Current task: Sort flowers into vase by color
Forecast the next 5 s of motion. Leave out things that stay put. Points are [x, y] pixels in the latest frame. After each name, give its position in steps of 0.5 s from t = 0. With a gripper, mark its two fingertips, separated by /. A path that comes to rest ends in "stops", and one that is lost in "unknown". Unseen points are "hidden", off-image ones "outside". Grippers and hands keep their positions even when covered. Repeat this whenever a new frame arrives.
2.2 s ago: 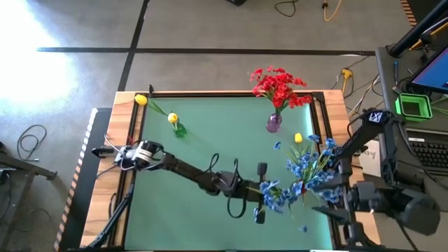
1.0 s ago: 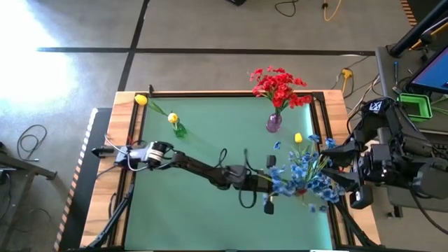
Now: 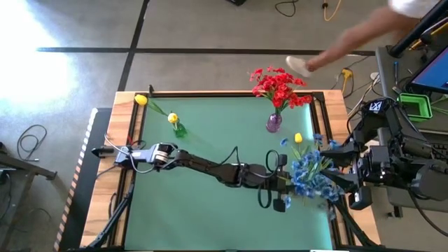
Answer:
robot's left gripper: [307, 184]/[307, 184] [305, 182]/[305, 182] [302, 182]/[302, 182] [301, 183]/[301, 183] [300, 183]/[300, 184] [301, 180]/[300, 189] [303, 182]/[303, 187] [303, 184]/[303, 184] [301, 184]/[301, 184] [299, 186]/[299, 186] [292, 186]/[292, 193]

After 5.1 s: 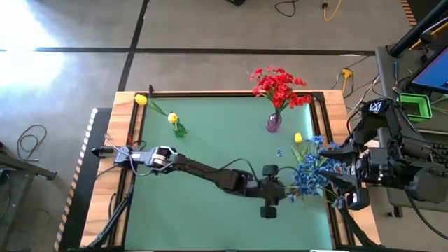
robot's left gripper: [287, 189]/[286, 196] [274, 188]/[273, 195] [245, 170]/[246, 178] [216, 148]/[219, 155] [201, 139]/[204, 147] [203, 142]/[205, 149] [203, 142]/[205, 149] [202, 142]/[205, 149] [195, 135]/[197, 143] [191, 132]/[193, 141] [182, 129]/[185, 136]
robot's right gripper: [319, 169]/[319, 153] [319, 170]/[319, 153] [322, 168]/[323, 152] [312, 123]/[317, 112] [312, 114]/[318, 108] [315, 112]/[321, 109] [310, 118]/[318, 117] [311, 124]/[317, 124] [310, 123]/[317, 125] [305, 124]/[313, 125] [302, 127]/[311, 127]

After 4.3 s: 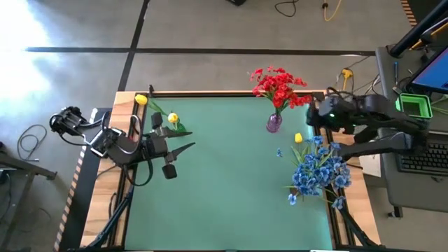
robot's left gripper: [193, 134]/[195, 142] [185, 130]/[187, 138] [182, 129]/[184, 136] stops
robot's right gripper: [308, 125]/[315, 126] [302, 127]/[310, 127] [303, 127]/[312, 128] [306, 141]/[316, 141] [308, 145]/[318, 145] [304, 150]/[313, 150] [299, 153]/[308, 153] [297, 153]/[307, 153] [294, 156]/[305, 155] [296, 158]/[304, 158] [298, 158]/[299, 158]

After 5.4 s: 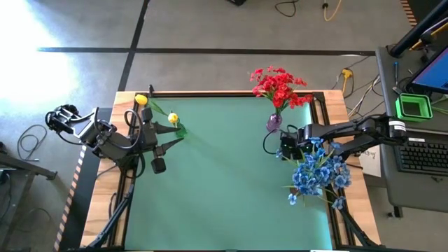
yellow tulip: [295, 155] [294, 154] [287, 145] [280, 137] [271, 133] [261, 132] [256, 151] [254, 165] [252, 167] [252, 170] [255, 180]
robot's left gripper: [181, 130]/[183, 138] [181, 130]/[183, 138] [181, 130]/[183, 138] [181, 130]/[183, 138] [190, 136]/[192, 143] [219, 157]/[220, 165] [239, 167]/[241, 175] [244, 165]/[247, 178] [249, 166]/[252, 175] [250, 170]/[250, 170] [252, 186]/[252, 186]
robot's right gripper: [298, 158]/[299, 157] [297, 156]/[297, 156] [294, 154]/[294, 154] [282, 142]/[282, 141] [267, 123]/[267, 123] [257, 120]/[257, 120] [253, 157]/[253, 157] [249, 169]/[249, 168] [247, 169]/[247, 169] [248, 173]/[247, 166] [258, 172]/[255, 160]

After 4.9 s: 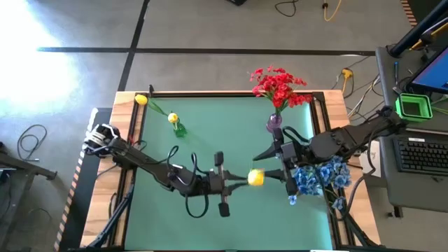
yellow tulip: [254, 177] [259, 191] [255, 200] [221, 157] [192, 106] [181, 90] [176, 87] [175, 88] [176, 90] [175, 90] [167, 78]
yellow tulip: [154, 108] [154, 108] [154, 108] [154, 108] [154, 108] [153, 108] [154, 108] [159, 101] [164, 92] [159, 94] [159, 94]
robot's left gripper: [251, 180]/[251, 180] [257, 193]/[257, 193] [255, 201]/[255, 201] [227, 166]/[227, 166] [193, 110]/[193, 110] [181, 94]/[181, 94] [174, 95]/[174, 95] [175, 96]/[175, 96] [175, 97]/[175, 97] [175, 97]/[175, 97] [170, 88]/[170, 88]

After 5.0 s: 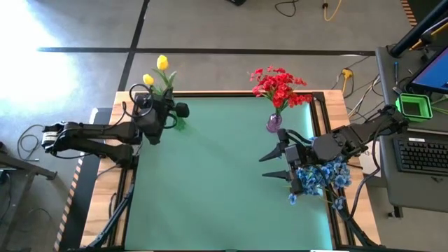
yellow tulip: [167, 78] [167, 78] [168, 79] [168, 81] [169, 87] [176, 93] [182, 98] [186, 102] [186, 102] [186, 103] [185, 111]
yellow tulip: [159, 94] [159, 94] [159, 94] [159, 94] [162, 90] [163, 92] [164, 93] [165, 94] [165, 94] [165, 94] [171, 96]
robot's left gripper: [170, 88]/[170, 88] [170, 87]/[170, 87] [170, 88]/[170, 88] [169, 89]/[169, 89] [168, 91]/[173, 92] [173, 95]/[180, 97] [185, 98]/[194, 102] [182, 97]/[192, 102] [181, 98]/[193, 104] [181, 108]/[194, 118] [181, 109]/[193, 119]

